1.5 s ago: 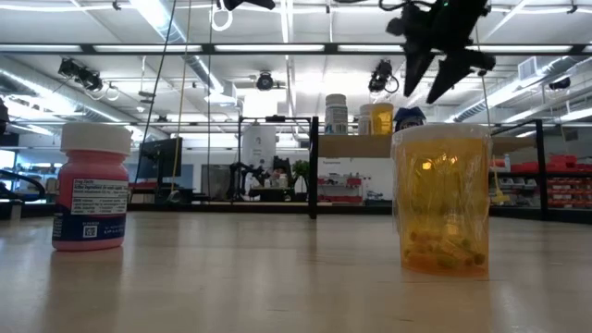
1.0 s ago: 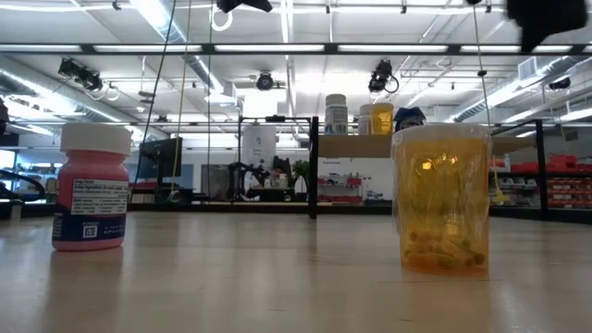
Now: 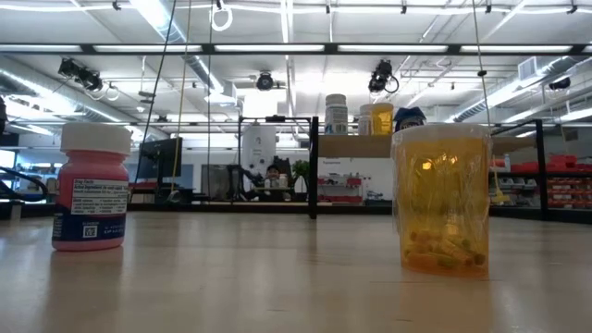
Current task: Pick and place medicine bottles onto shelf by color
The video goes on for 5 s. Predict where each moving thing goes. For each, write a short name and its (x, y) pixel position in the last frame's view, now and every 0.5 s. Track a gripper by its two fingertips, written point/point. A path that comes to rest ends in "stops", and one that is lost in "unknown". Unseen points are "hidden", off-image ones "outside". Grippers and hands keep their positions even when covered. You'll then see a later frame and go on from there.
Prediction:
amber pill bottle: hidden hidden hidden hidden hidden hidden (527, 55) (484, 75) (441, 96) (426, 109) (424, 117)
robot's left gripper: outside outside outside outside outside outside outside (245, 17)/(244, 1) (244, 20)/(243, 5) (268, 6)/outside (270, 5)/outside
robot's right gripper: outside outside outside outside outside outside (473, 13)/(480, 36) (410, 46)/(427, 57) (420, 88)/(441, 91) (413, 99)/(433, 102) (413, 111)/(433, 114)

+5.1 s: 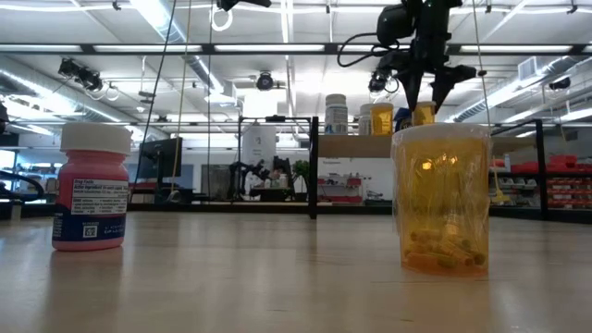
amber pill bottle with white cap: (442, 199) (442, 199) (442, 199) (442, 199) (442, 199) (442, 199) (442, 199) (442, 199) (442, 199) (437, 199) (479, 163)
robot's left gripper: (270, 5)/outside (269, 6)/outside (264, 11)/outside (263, 8)/outside outside outside outside outside stops
robot's right gripper: (413, 111)/(433, 114) (412, 110)/(435, 114) (417, 89)/(445, 93) (399, 44)/(433, 57) (396, 15)/(450, 51) (410, 68)/(474, 116) (388, 107)/(454, 145) (399, 117)/(466, 152) (403, 137)/(473, 172) (411, 146)/(468, 174) (458, 117)/(501, 140)

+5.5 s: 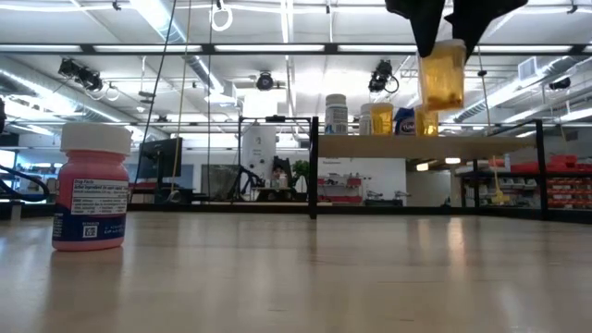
amber pill bottle with white cap: (442, 76) (448, 76) (449, 70) (452, 67) (466, 90) (459, 113) (453, 125) (455, 129) stops
robot's left gripper: outside outside outside outside outside (271, 0)/outside (268, 1)/outside (268, 1)/outside (268, 1)/outside (265, 4)/outside (263, 5)/outside
robot's right gripper: (428, 58)/(460, 68) (435, 64)/(464, 68) (426, 60)/(455, 64) (438, 58)/(464, 62) (456, 81)/(480, 81) (444, 110)/(465, 111) (442, 121)/(463, 121) (444, 124)/(464, 124) (442, 124)/(464, 124) (442, 124)/(466, 124) (441, 119)/(466, 119)

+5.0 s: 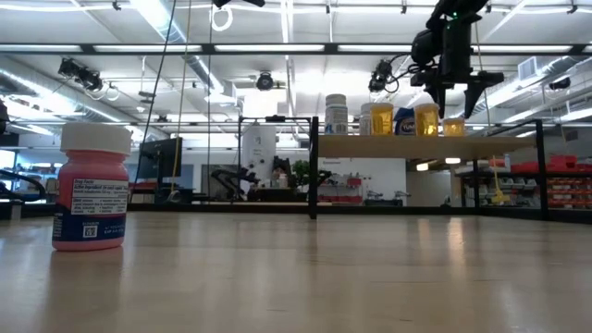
pink medicine bottle: (92, 187) (92, 187) (92, 187) (92, 187) (92, 187) (92, 187) (92, 187) (92, 187) (95, 187) (222, 83) (321, 4)
robot's left gripper: (263, 5)/outside (263, 5)/outside (262, 2)/outside outside (187, 27)/outside (127, 81)/(69, 35) (145, 99)/(77, 66) (135, 153)/(53, 135) (136, 158)/(82, 145) (206, 118)/(182, 99) outside
robot's right gripper: (442, 118)/(466, 119) (433, 90)/(457, 92) (411, 53)/(436, 61) (404, 7)/(430, 23) outside outside outside outside outside outside outside

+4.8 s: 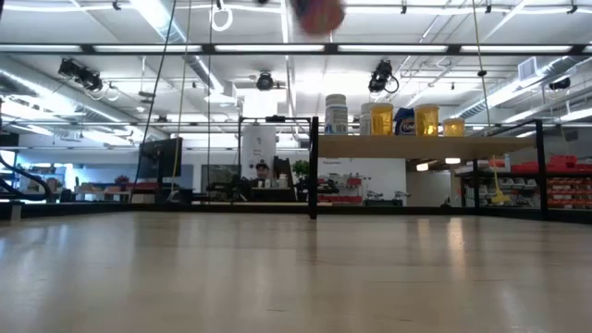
pink medicine bottle: (316, 6) (328, 2) (338, 0) hidden hidden hidden hidden (425, 9) (476, 50) (492, 93) (487, 111)
robot's right gripper: outside outside outside outside outside outside outside (400, 8)/(419, 15) (457, 53)/(475, 59) (476, 91)/(496, 94) (470, 115)/(490, 118)

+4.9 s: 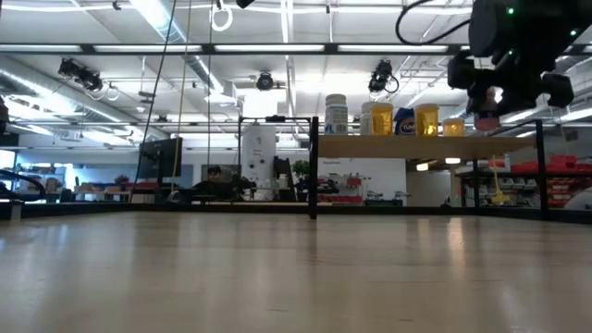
robot's right gripper: (468, 111)/(488, 115) (477, 119)/(497, 121) (474, 125)/(494, 125) (472, 128)/(494, 128) (471, 135)/(495, 135) (455, 121)/(477, 120) (468, 97)/(490, 94) (466, 81)/(489, 80) (472, 66)/(496, 68) (492, 92)/(520, 92) (491, 99)/(518, 98)

